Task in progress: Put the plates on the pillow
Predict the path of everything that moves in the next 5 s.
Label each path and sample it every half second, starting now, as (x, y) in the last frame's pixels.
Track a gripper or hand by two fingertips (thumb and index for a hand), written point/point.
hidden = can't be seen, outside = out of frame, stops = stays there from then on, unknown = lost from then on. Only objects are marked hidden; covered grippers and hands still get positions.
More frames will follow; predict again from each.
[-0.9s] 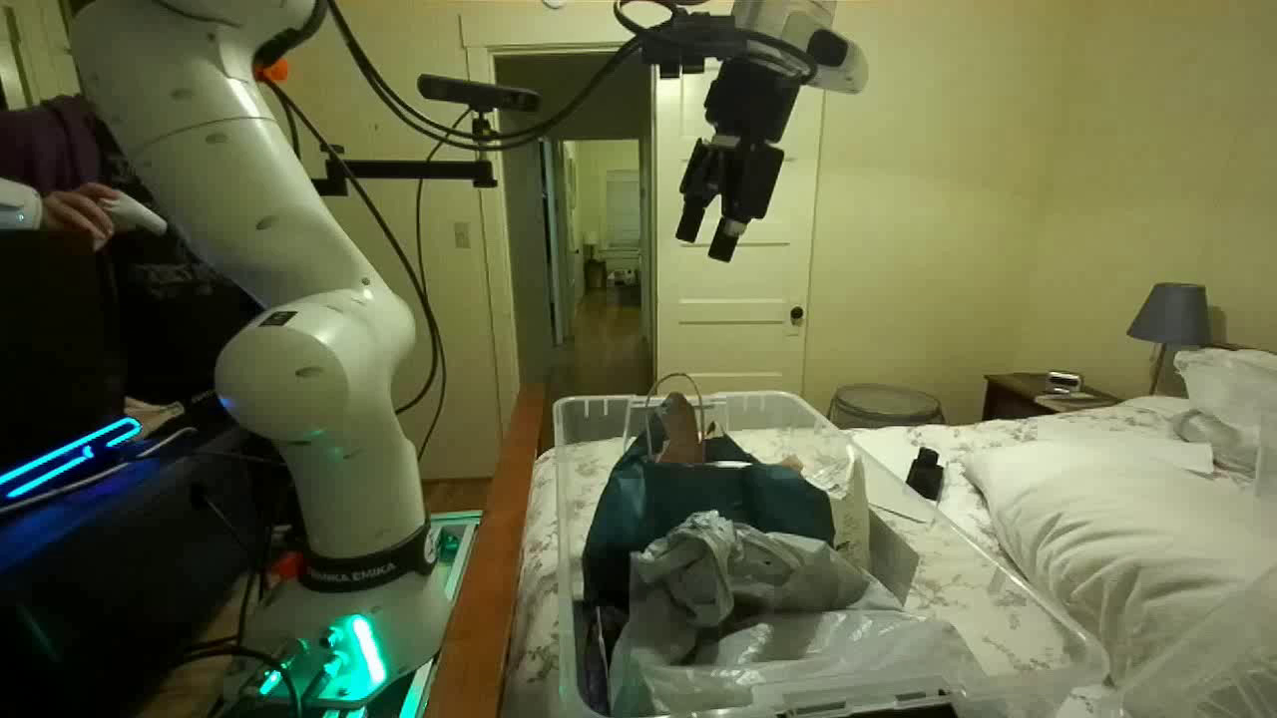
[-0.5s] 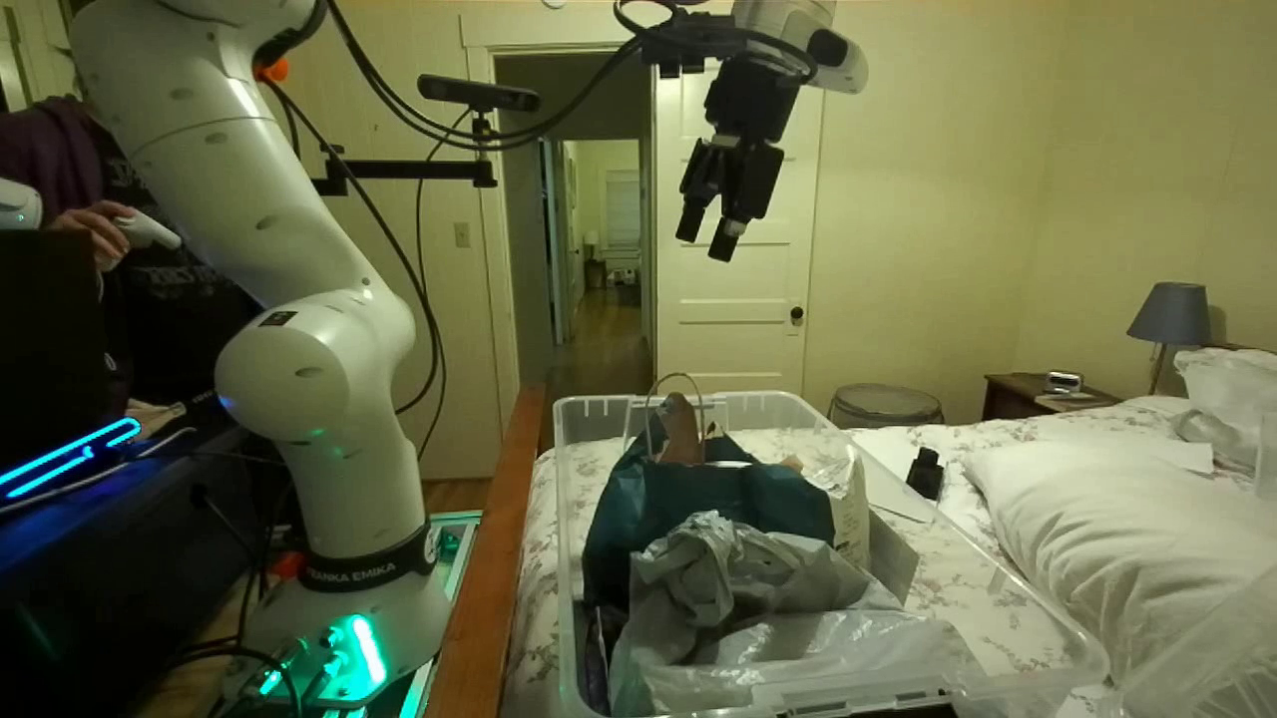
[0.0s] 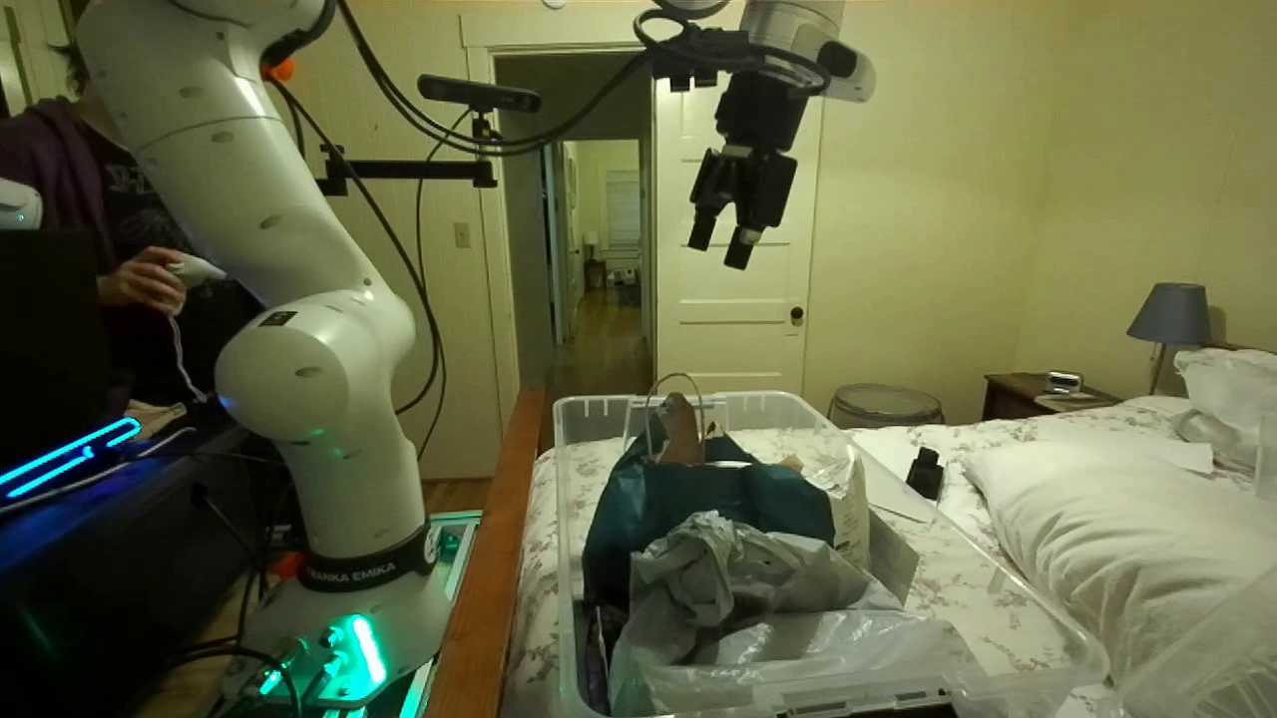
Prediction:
stack of white paper plates: (734, 491) (734, 491) (734, 491) (734, 491) (734, 491) (734, 491) (736, 498) (738, 506) (733, 493) (729, 466) (745, 432)
operator's hand: (178, 257)/(184, 289) (178, 312)/(183, 339) (159, 344)/(167, 365) (146, 356)/(155, 376) (160, 351)/(170, 369) (173, 346)/(185, 362) (177, 348)/(190, 366) (177, 345)/(193, 364) (165, 283)/(180, 302) (160, 254)/(176, 272) (153, 232)/(167, 252)
gripper: (735, 267)/(701, 252) (817, 331)/(761, 316) (830, 410)/(764, 381) (784, 454)/(731, 410) (781, 460)/(729, 415) (804, 497)/(751, 450) (817, 535)/(763, 485) (801, 547)/(759, 507) (789, 525)/(774, 511) (789, 459)/(779, 452) (805, 410)/(796, 404)

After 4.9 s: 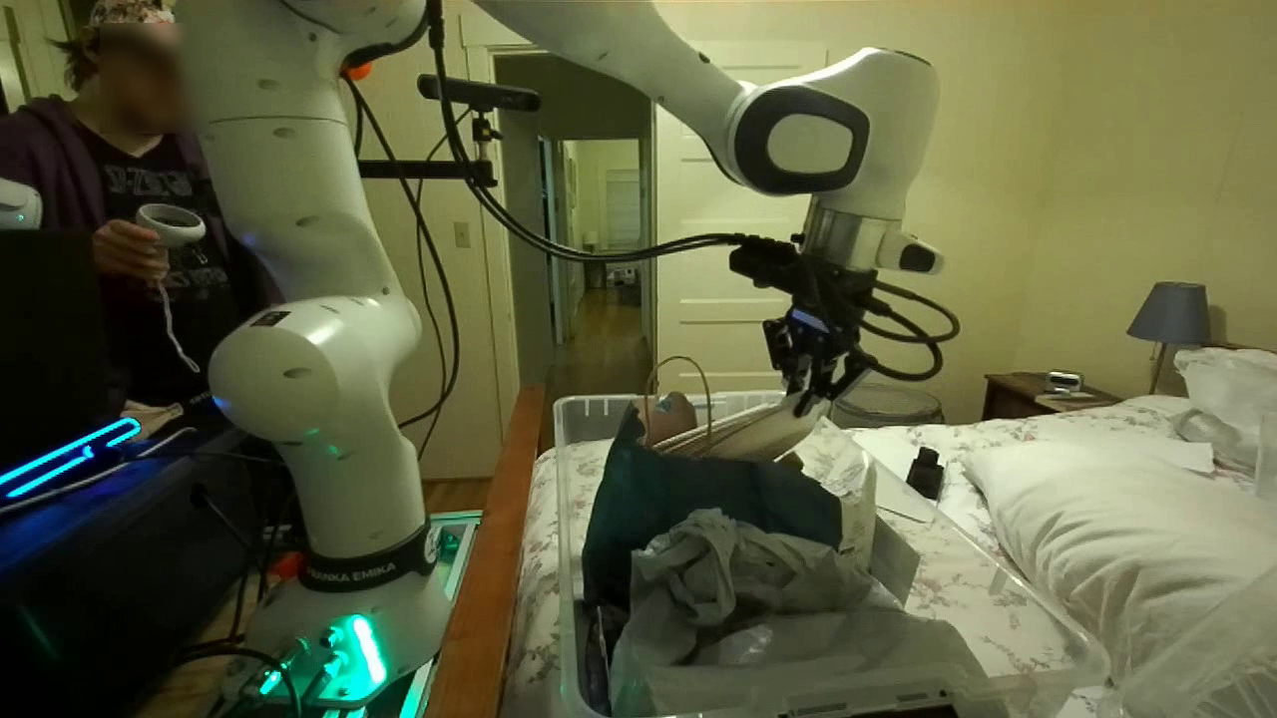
stack of white paper plates: (740, 437) (776, 401) (826, 379) (867, 371) (990, 357) (1138, 370) (1237, 435) (1232, 491) (1229, 517) stops
operator's hand: (152, 229)/(166, 249) (160, 246)/(177, 268) (160, 251)/(192, 281) (213, 283)/(230, 307) (241, 304)/(250, 324) outside outside (267, 285)/(285, 303) (218, 265)/(236, 284) (134, 244)/(149, 267) outside
gripper: (802, 418)/(792, 412) (837, 366)/(828, 361) (873, 351)/(865, 344) (877, 354)/(869, 346) (1013, 349)/(1007, 339) (1163, 384)/(1161, 372) (1259, 479)/(1264, 468) outside outside (1208, 390)/(1157, 365) (1044, 386)/(982, 365)

